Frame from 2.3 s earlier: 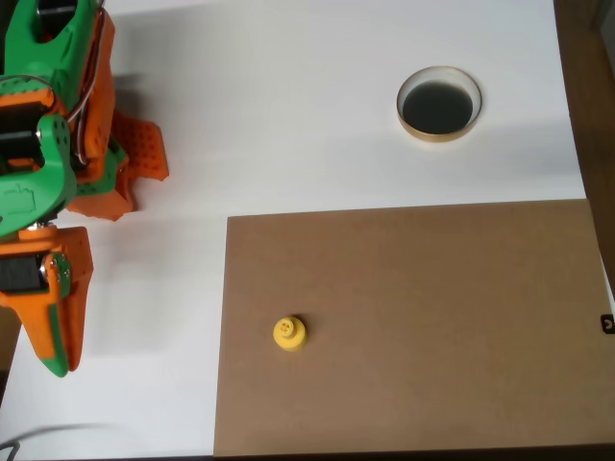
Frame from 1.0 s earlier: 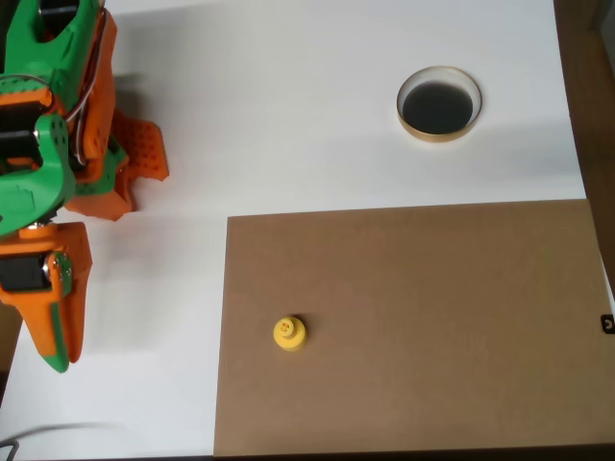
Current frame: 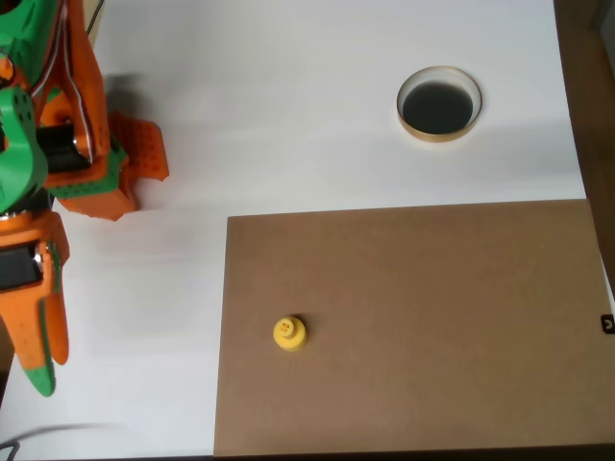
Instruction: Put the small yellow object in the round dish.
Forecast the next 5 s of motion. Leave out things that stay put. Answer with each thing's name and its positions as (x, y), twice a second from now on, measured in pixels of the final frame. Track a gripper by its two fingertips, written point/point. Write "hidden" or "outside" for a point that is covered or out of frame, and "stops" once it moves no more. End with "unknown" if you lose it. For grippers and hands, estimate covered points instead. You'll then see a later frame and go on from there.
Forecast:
small yellow bottle-shaped piece: (289, 333) (289, 333) (289, 333) (289, 333) (289, 333) (289, 333) (289, 333) (291, 328) (292, 324) (294, 319) (336, 237)
gripper: (60, 370)/(50, 392) (125, 360)/(130, 389) (178, 345)/(201, 381) (213, 326)/(254, 369) (243, 331)/(285, 369) (272, 311)/(316, 344) (275, 318)/(317, 350) (277, 321)/(307, 345) (276, 320)/(291, 331) (287, 312)/(304, 321) (330, 236)/(350, 236)

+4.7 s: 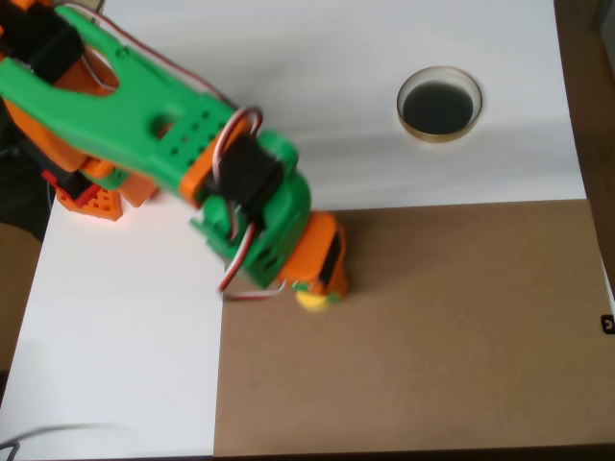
small yellow bottle-shaped piece: (312, 294) (352, 199) (387, 134) (413, 105) (433, 91) (437, 94) (436, 95) (437, 91) (438, 88) stops
gripper: (305, 288)/(324, 293) (338, 204)/(357, 201) (375, 145)/(393, 137) (398, 99)/(415, 89) (428, 105)/(445, 96) (427, 102)/(443, 94) (421, 102)/(455, 84) (409, 115)/(453, 86) (326, 178)/(368, 150) (278, 251)/(324, 237) (209, 331)/(244, 342)

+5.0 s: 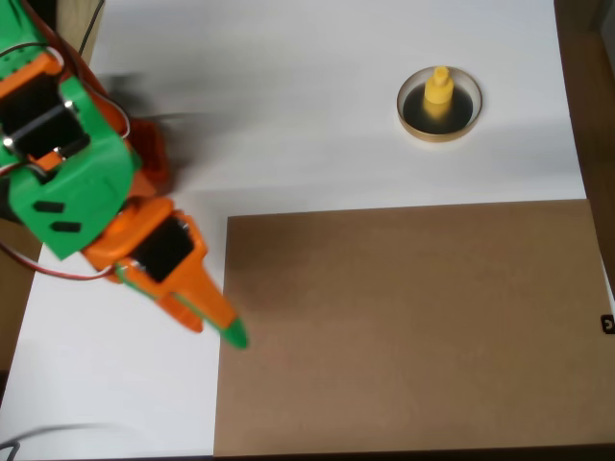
gripper: (209, 331)/(244, 342) (113, 361)/(118, 388) (49, 371)/(23, 402) (62, 366)/(38, 389) (70, 363)/(66, 366) (56, 371)/(56, 371) (51, 373)/(51, 373) stops

